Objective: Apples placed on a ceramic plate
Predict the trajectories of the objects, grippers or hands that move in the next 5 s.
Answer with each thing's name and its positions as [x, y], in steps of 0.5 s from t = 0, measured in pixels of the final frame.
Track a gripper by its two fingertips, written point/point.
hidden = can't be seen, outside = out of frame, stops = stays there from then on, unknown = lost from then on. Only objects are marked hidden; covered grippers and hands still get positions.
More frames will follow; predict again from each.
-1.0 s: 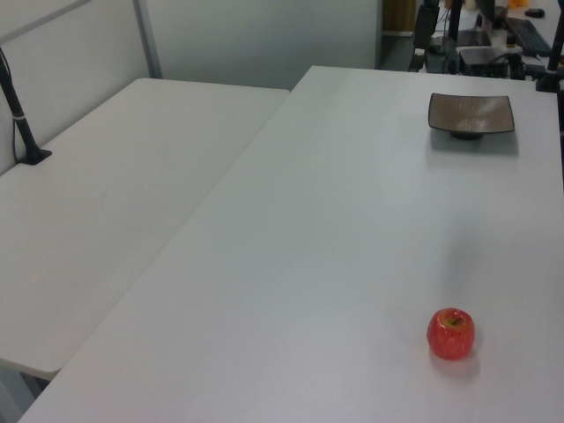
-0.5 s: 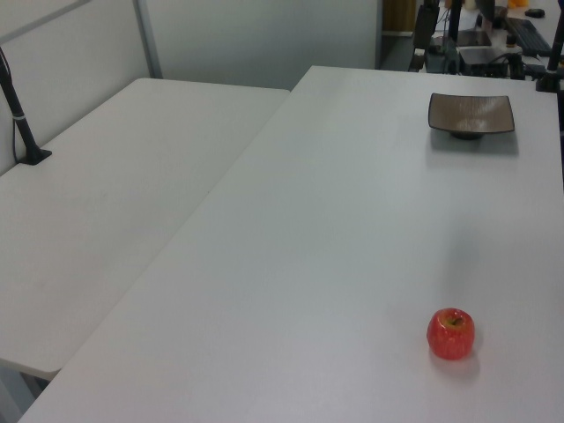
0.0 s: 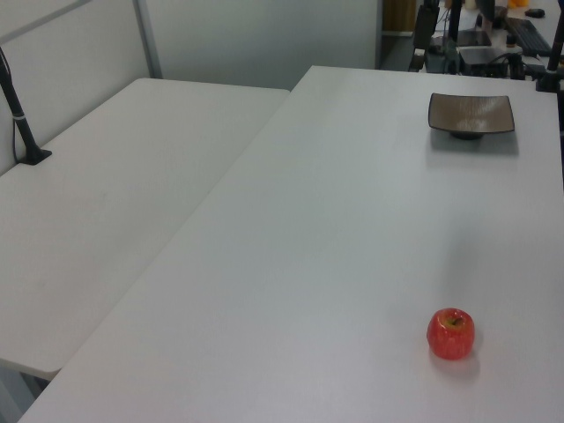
red apple: [450, 334] [450, 334] [450, 334] [450, 334] [450, 334] [450, 334] [450, 334] [449, 333] [445, 329] [427, 270] [410, 174]
gripper: [420, 55]/[416, 69] [417, 62]/[415, 76] [417, 93]/[423, 111] [434, 158]/[448, 183] [440, 232]/[459, 263] [454, 284]/[480, 321] [447, 307]/[472, 345] [445, 316]/[467, 349] [443, 315]/[461, 344] [426, 257]/[439, 284] [413, 161]/[418, 182]

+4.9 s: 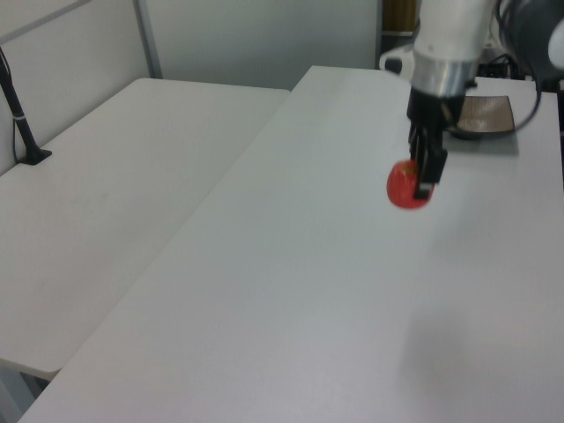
red apple: [410, 184] [414, 100] [422, 63] [435, 64] [448, 80] [457, 103] [462, 113] stops
gripper: [414, 174]/[419, 197] [419, 92]/[419, 107] [426, 60]/[426, 71] [437, 52]/[437, 64] [456, 76]/[459, 89] [459, 97]/[463, 111] [462, 104]/[467, 121] [462, 103]/[467, 121] [453, 69]/[455, 88] [443, 26]/[437, 42] [443, 20]/[429, 32]

